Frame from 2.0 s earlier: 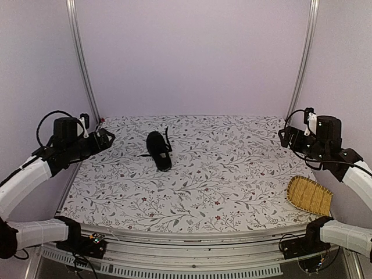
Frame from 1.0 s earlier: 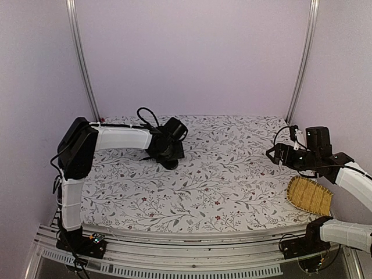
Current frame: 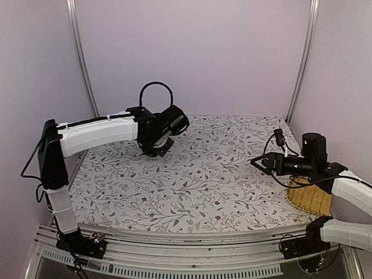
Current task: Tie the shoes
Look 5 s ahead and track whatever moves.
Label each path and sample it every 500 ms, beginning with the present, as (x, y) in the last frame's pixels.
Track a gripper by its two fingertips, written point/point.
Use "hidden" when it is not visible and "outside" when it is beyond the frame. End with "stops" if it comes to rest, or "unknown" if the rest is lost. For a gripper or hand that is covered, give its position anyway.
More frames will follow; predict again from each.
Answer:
black lace-up shoe: (158, 141) (191, 145) (208, 147) (201, 145) (191, 167) (180, 175) (219, 153) (205, 171) (198, 188) (197, 191) (196, 191)
robot's left gripper: (155, 142)/(156, 143) (191, 137)/(192, 138) (207, 147)/(208, 149) (197, 147)/(198, 148) (195, 186)/(196, 187) (179, 184)/(180, 184) (213, 151)/(214, 151) (208, 163)/(209, 164) (185, 200)/(204, 210) (200, 172)/(214, 181) (212, 182)/(221, 192)
robot's right gripper: (251, 162)/(262, 162) (226, 170)/(236, 164) (210, 176)/(226, 169) (227, 155)/(227, 154) (229, 159)/(229, 159) (221, 180)/(221, 179) (226, 180)/(227, 180) (237, 176)/(238, 176) (225, 204)/(225, 204) (230, 214)/(230, 214) (229, 213)/(230, 213)

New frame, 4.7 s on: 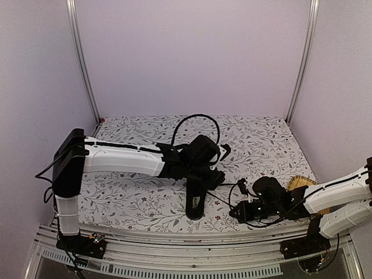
robot's left gripper: (211, 171)/(222, 180) (214, 179)/(222, 190) (216, 176)/(224, 188) (221, 177)/(227, 187) (225, 181)/(225, 181) (207, 146)/(207, 146) (178, 154)/(178, 154) (189, 165)/(189, 165) (197, 163)/(197, 163) (195, 167)/(195, 167) (197, 171)/(197, 171)
robot's right gripper: (230, 214)/(230, 214) (230, 213)/(230, 213) (229, 214)/(229, 214) (228, 216)/(228, 216) (227, 216)/(228, 216) (225, 203)/(225, 203) (210, 174)/(211, 174) (205, 174)/(206, 173) (213, 157)/(228, 159) (196, 161)/(206, 170) (192, 163)/(196, 168)

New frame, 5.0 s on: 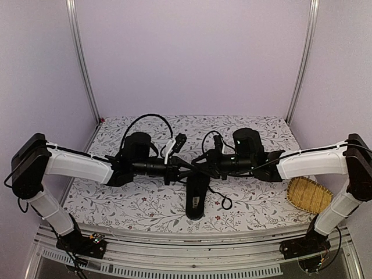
robot's left gripper: (197, 171)/(197, 171) (192, 164)/(198, 175) (190, 170)/(195, 177) (194, 173)/(194, 173) (195, 175)/(195, 175) (192, 172)/(192, 172) (188, 174)/(188, 174) (195, 166)/(196, 166) (199, 167)/(200, 169) (201, 170)/(203, 173) (206, 166)/(208, 170)
robot's right gripper: (192, 163)/(195, 168) (196, 159)/(196, 159) (199, 156)/(199, 157) (195, 152)/(196, 153) (216, 171)/(232, 175) (223, 206)/(236, 207) (234, 204)/(235, 204) (230, 160)/(230, 160) (225, 144)/(225, 144) (223, 141)/(223, 141) (221, 140)/(221, 140)

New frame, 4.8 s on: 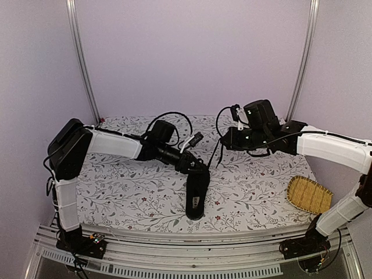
robot's left gripper: (203, 168)/(205, 171) (208, 166)/(209, 169) (207, 169)/(207, 169) (201, 170)/(201, 170) (197, 174)/(197, 174) (195, 173)/(195, 173) (194, 172)/(194, 172) (194, 172)/(194, 172) (195, 170)/(195, 170) stops
robot's right gripper: (222, 140)/(222, 140) (220, 141)/(220, 141) (213, 137)/(213, 137) (198, 137)/(199, 137) (182, 142)/(190, 140) (208, 129)/(221, 130) (208, 164)/(214, 162) (195, 175)/(200, 172) (188, 176)/(193, 172) (194, 172)/(194, 171) (210, 168)/(210, 167)

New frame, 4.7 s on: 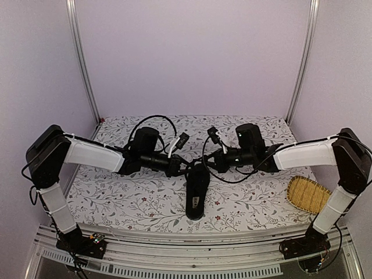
robot's left gripper: (194, 169)/(194, 169) (196, 167)/(196, 167) (196, 167)/(196, 167) (196, 166)/(196, 166) (196, 166)/(196, 166) (195, 166)/(195, 166) (193, 166)/(196, 166) (179, 172)/(188, 176) (176, 182)/(180, 186) (181, 182)/(184, 185) (189, 183)/(189, 184)
robot's right gripper: (202, 162)/(203, 162) (207, 172)/(208, 171) (193, 174)/(193, 173) (190, 171)/(190, 171) (192, 179)/(193, 179) (188, 171)/(189, 171) (182, 175)/(183, 175) stops

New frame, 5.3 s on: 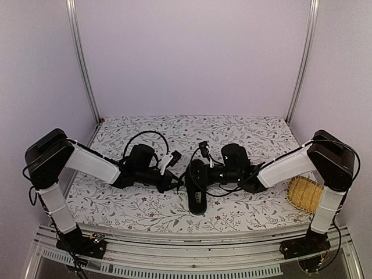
robot's left gripper: (182, 183)/(182, 183) (176, 180)/(176, 180) (175, 180)/(175, 180) (176, 179)/(176, 180) (163, 175)/(163, 175) (156, 172)/(156, 172) (183, 160)/(183, 160) (184, 161)/(184, 161) (184, 161)/(184, 161) (173, 169)/(184, 174) (186, 187)/(193, 191)
robot's right gripper: (187, 174)/(190, 173) (208, 177)/(218, 171) (203, 173)/(211, 169) (194, 174)/(198, 172) (216, 171)/(216, 170) (221, 188)/(222, 187) (174, 207)/(181, 203) (190, 159)/(198, 156) (179, 162)/(184, 160) (192, 161)/(192, 161) (197, 161)/(198, 161)

